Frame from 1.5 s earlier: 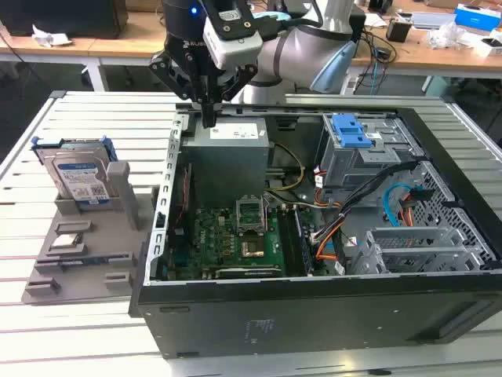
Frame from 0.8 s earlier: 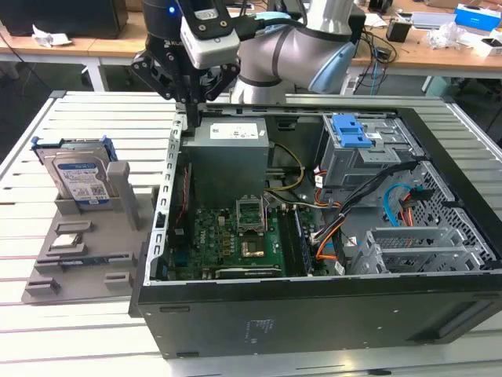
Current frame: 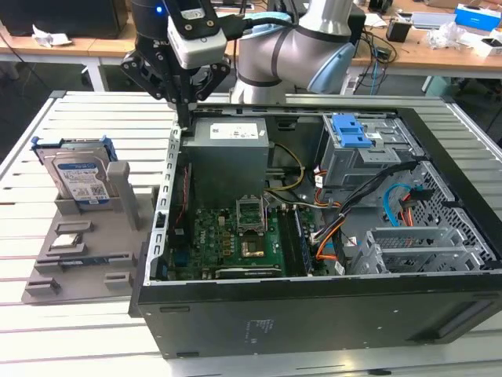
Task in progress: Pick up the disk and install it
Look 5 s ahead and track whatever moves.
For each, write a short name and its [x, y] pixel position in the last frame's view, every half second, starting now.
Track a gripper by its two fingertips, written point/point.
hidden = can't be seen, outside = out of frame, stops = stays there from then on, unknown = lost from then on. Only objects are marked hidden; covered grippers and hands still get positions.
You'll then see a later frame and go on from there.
black robot gripper: [181, 127]/[187, 126] [173, 127]/[180, 126] [165, 127]/[172, 126] [157, 127]/[164, 126] [150, 127]/[158, 126] [144, 127]/[152, 126] [138, 127]/[146, 126] [132, 127]/[140, 126] [125, 127]/[133, 126] [118, 127]/[126, 126] [110, 127]/[118, 126]

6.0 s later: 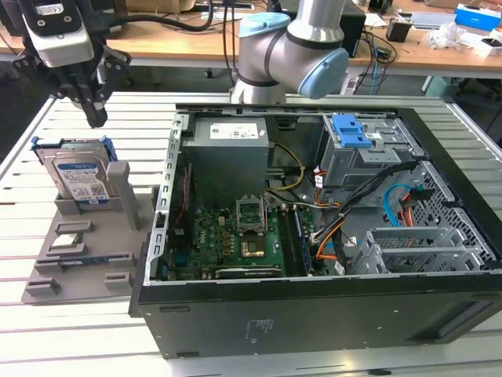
black robot gripper: [94, 127]/[102, 126] [86, 127]/[94, 126] [79, 127]/[87, 126] [71, 127]/[79, 126] [64, 127]/[71, 126] [56, 127]/[64, 125] [49, 127]/[57, 125] [41, 126]/[49, 125] [35, 126]/[43, 125] [28, 126]/[36, 125] [21, 126]/[29, 125]

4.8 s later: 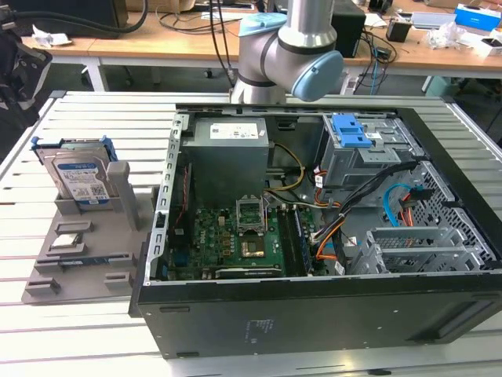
black robot gripper: [24, 126]/[32, 125] [16, 126]/[24, 125] [10, 126]/[18, 125] [6, 126]/[13, 124] stops

